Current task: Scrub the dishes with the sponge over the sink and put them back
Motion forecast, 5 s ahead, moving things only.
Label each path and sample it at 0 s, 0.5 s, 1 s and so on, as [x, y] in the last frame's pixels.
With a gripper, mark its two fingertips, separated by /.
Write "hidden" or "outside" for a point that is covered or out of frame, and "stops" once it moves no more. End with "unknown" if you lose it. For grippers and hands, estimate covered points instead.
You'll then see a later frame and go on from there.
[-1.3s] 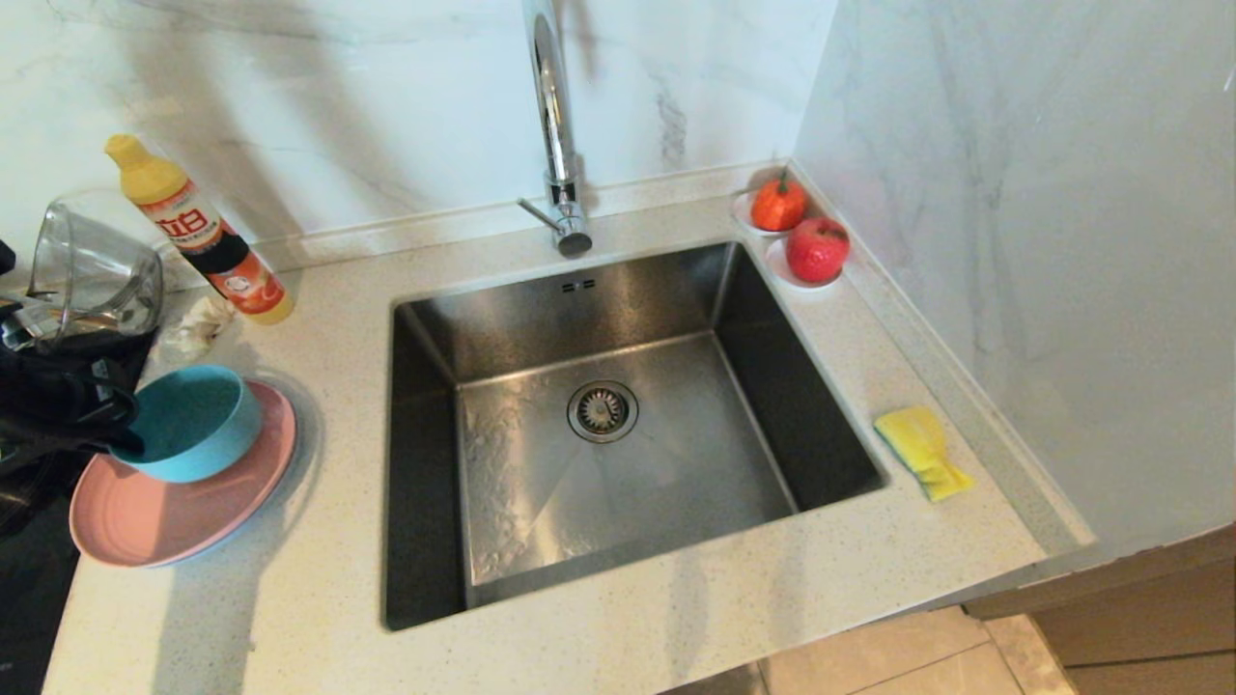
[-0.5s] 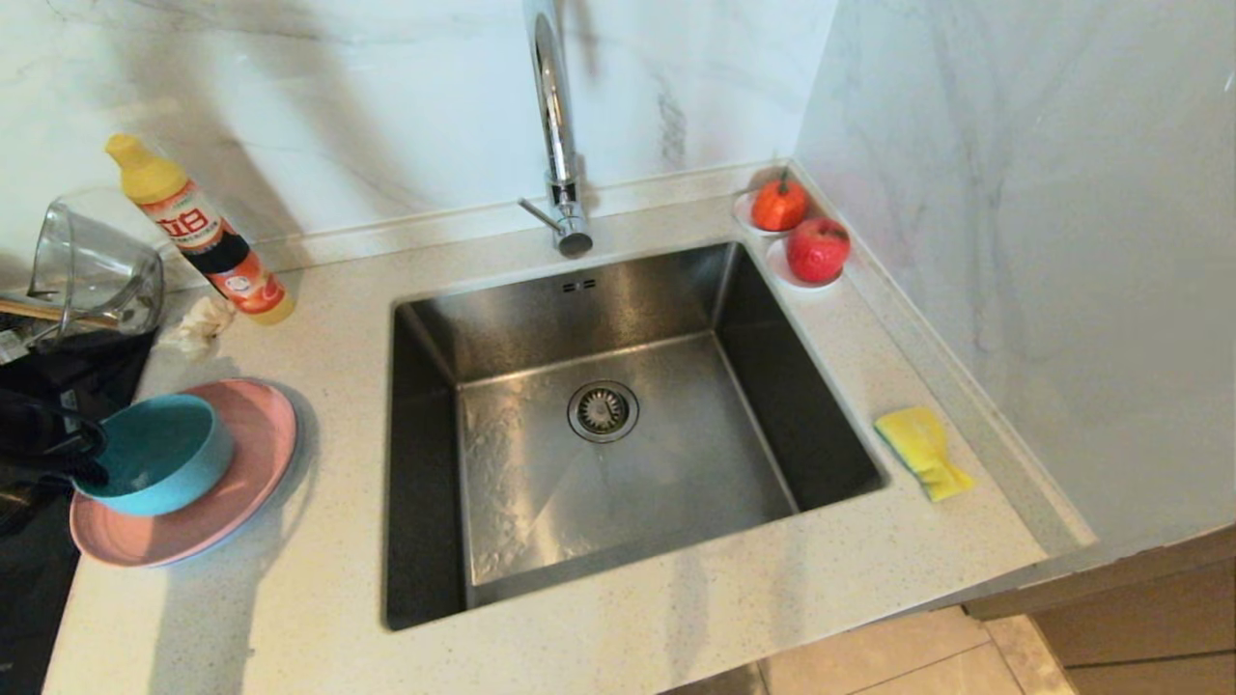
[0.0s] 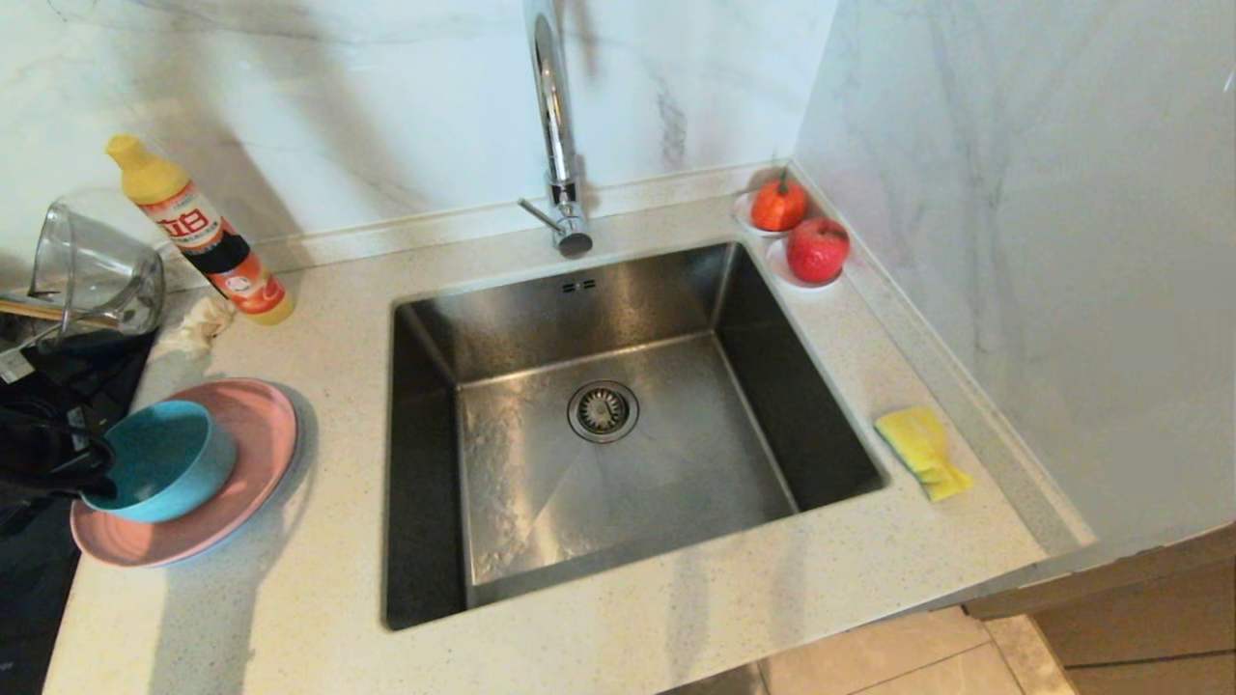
robot's left gripper: [108, 491]/[109, 490] [110, 483]/[112, 482] [85, 485]/[146, 453] [55, 368]/[120, 328] [210, 257]/[211, 257] [273, 199]/[275, 199] [103, 245]/[105, 245] outside outside outside outside

